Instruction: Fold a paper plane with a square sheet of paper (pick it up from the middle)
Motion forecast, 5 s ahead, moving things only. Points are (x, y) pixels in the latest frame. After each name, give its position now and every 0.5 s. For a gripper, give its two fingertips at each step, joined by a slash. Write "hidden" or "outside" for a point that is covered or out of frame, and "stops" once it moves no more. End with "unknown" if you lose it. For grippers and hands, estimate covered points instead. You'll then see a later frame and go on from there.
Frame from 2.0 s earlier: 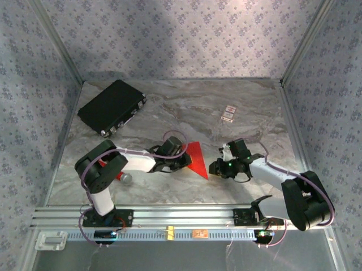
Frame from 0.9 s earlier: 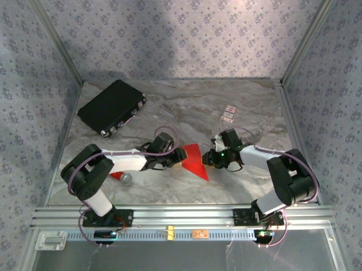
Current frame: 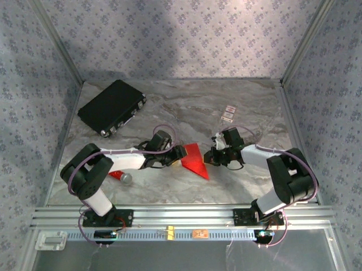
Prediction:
robot's left gripper: (178, 159)/(186, 154) (181, 159)/(188, 154) (186, 155)/(190, 152) (187, 155)/(189, 153) (187, 152)/(188, 152) (188, 149)/(191, 147) stops
robot's right gripper: (203, 161)/(203, 161) (205, 160)/(205, 160) (205, 160)/(205, 160) (205, 161)/(206, 161) (206, 161)/(210, 162) (207, 158)/(212, 158) (200, 169)/(206, 165) stops

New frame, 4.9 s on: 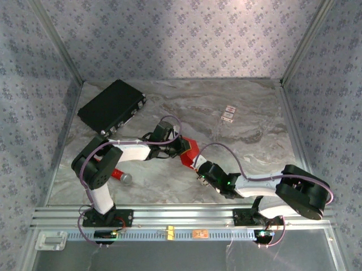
robot's left gripper: (190, 149)/(191, 148) (190, 149)/(191, 148) (190, 149)/(191, 148) (190, 149)/(191, 148) (190, 149)/(191, 148) (190, 149)/(191, 148) (181, 149)/(189, 143) (177, 150)/(186, 144) (178, 154)/(186, 148) (182, 151)/(184, 150) (183, 150)/(184, 150)

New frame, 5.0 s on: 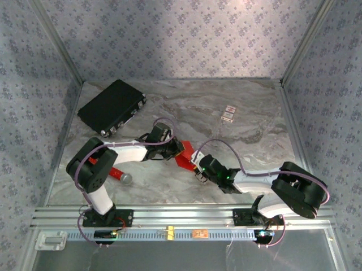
robot's left gripper: (183, 150)/(184, 150) (183, 151)/(184, 150) (182, 152)/(185, 149) (174, 150)/(183, 144) (175, 152)/(177, 150) (182, 150)/(182, 150) (183, 152)/(184, 151) (183, 154)/(184, 153) (183, 153)/(184, 152) (182, 151)/(183, 151) (185, 153)/(185, 152)
robot's right gripper: (196, 167)/(198, 165) (196, 167)/(198, 166) (197, 166)/(197, 166) (195, 167)/(195, 167) (192, 166)/(192, 166) stops

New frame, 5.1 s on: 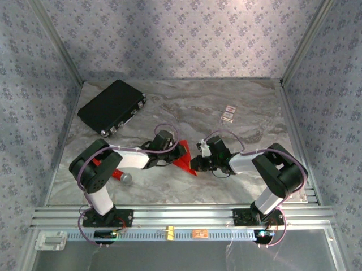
robot's right gripper: (190, 166)/(190, 166) (190, 166)/(190, 166) (190, 167)/(191, 167) (191, 169)/(194, 170) (192, 163)/(195, 164) (191, 163)/(192, 164) (193, 167)/(194, 168) (192, 168)/(194, 169) (192, 169)/(192, 169) (193, 172)/(193, 172) (194, 174)/(195, 174)

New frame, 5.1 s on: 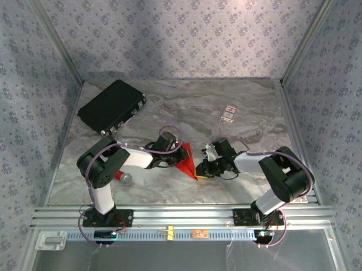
robot's right gripper: (195, 175)/(196, 175) (196, 175)/(196, 176) (197, 176)/(197, 177) (197, 177)/(198, 177) (198, 178)/(199, 178) (197, 172)/(199, 173) (189, 169)/(189, 169) (192, 174)/(192, 174) (194, 176)/(194, 176) (200, 183)/(200, 183) (190, 164)/(190, 164)

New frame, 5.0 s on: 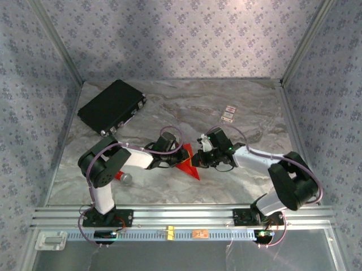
robot's left gripper: (189, 157)/(189, 157) (189, 157)/(189, 157) (189, 157)/(189, 157) (189, 157)/(189, 157) (189, 157)/(189, 156) (189, 156)/(190, 156) (192, 158)/(192, 158) (190, 160)/(190, 160) (185, 154)/(185, 154) (179, 147)/(179, 147) (173, 143)/(174, 142)
robot's right gripper: (191, 164)/(191, 164) (191, 169)/(191, 169) (193, 171)/(193, 171) (199, 179)/(199, 179) (191, 166)/(191, 166) (191, 169)/(191, 169) (191, 169)/(191, 169) (191, 169)/(191, 169) (191, 169)/(191, 169) (191, 169)/(191, 169) (195, 170)/(195, 171)

